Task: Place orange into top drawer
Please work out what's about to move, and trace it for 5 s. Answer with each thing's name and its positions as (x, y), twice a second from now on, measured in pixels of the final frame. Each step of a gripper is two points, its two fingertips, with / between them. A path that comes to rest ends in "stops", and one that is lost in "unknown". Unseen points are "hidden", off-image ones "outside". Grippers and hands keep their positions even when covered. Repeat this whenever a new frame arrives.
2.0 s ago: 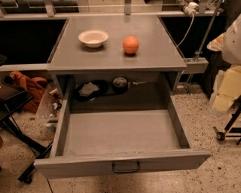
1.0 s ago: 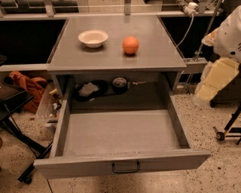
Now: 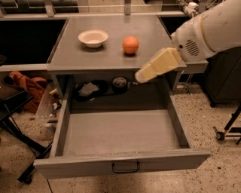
robot gripper: (138, 79)/(172, 36) (136, 74)/(171, 31) (134, 72)/(170, 32) (124, 70)/(158, 38) (118, 62)/(150, 37) (117, 53)/(146, 34) (120, 49)/(146, 32) (120, 50)/(145, 33) (117, 50)/(142, 33) (115, 51)/(139, 33) (116, 49)/(137, 33)

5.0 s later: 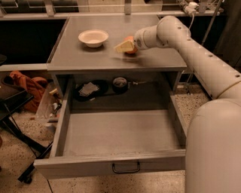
orange: (131, 45) (129, 45) (129, 46) (130, 48) (131, 52) (135, 63) (143, 84) (139, 94) (136, 104) (133, 105) (127, 107)
robot gripper: (116, 49)/(137, 33) (118, 47)/(132, 37) (119, 48)/(131, 38) (120, 50)/(132, 40) (120, 56)/(134, 43) (123, 67)/(137, 52) (130, 89)/(143, 73) (127, 98)/(140, 84) (125, 107)/(137, 94) (123, 108)/(135, 95) (117, 111)/(129, 98)

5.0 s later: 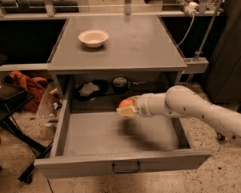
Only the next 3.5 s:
orange: (127, 107) (124, 110) (125, 110) (125, 111) stops
robot gripper: (117, 111)/(129, 98) (115, 113)/(125, 101) (116, 114)/(126, 101) (115, 117)/(129, 101) (114, 123)/(137, 97) (117, 122)/(140, 97) (124, 119)/(147, 95) (134, 118)/(156, 93)

